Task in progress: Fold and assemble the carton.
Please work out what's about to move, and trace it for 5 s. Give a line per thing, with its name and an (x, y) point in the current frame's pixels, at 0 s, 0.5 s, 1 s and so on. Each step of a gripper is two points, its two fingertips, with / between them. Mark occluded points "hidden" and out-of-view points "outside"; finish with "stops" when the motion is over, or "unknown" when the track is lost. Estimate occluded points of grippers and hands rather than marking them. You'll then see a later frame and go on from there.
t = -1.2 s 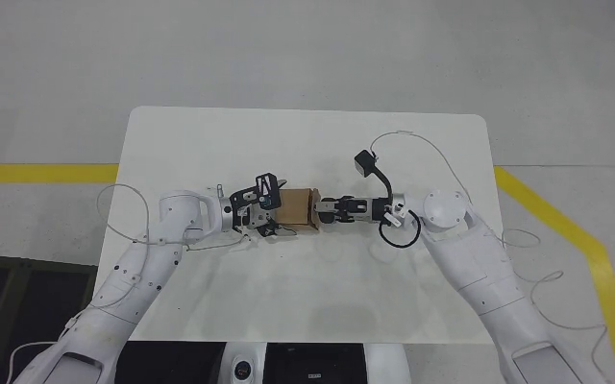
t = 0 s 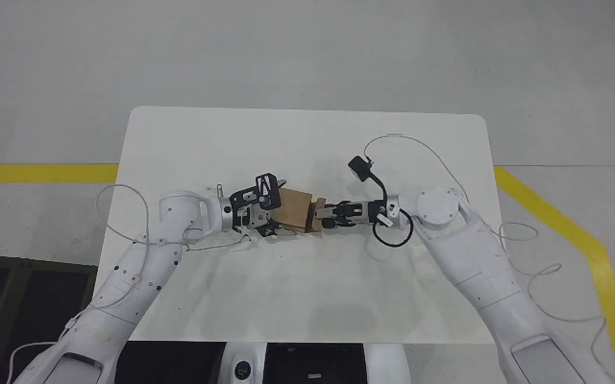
robot's left gripper: (282, 181)/(294, 235) (282, 181)/(294, 236) (283, 181)/(294, 236) (282, 181)/(294, 236) (282, 181)/(294, 236) (282, 181)/(294, 236) (283, 182)/(294, 236) (280, 179)/(292, 234) (264, 161)/(280, 218) (230, 117)/(263, 163) (207, 100)/(244, 138)
robot's right gripper: (315, 214)/(319, 216) (311, 211)/(316, 214) (304, 210)/(310, 212) (308, 207)/(315, 209) (319, 207)/(321, 207) (319, 213)/(319, 213) (309, 214)/(309, 214) (312, 209)/(312, 209) (325, 202)/(325, 202) (353, 175)/(354, 157) (396, 139)/(419, 110)

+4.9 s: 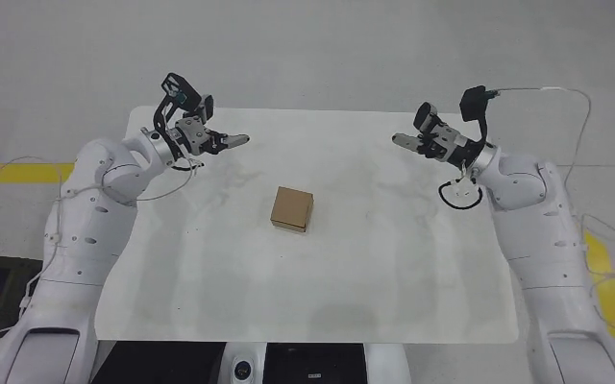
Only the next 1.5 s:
robot's left gripper: (210, 102)/(247, 140) (195, 90)/(234, 128) stops
robot's right gripper: (394, 141)/(413, 111) (407, 132)/(438, 101) stops

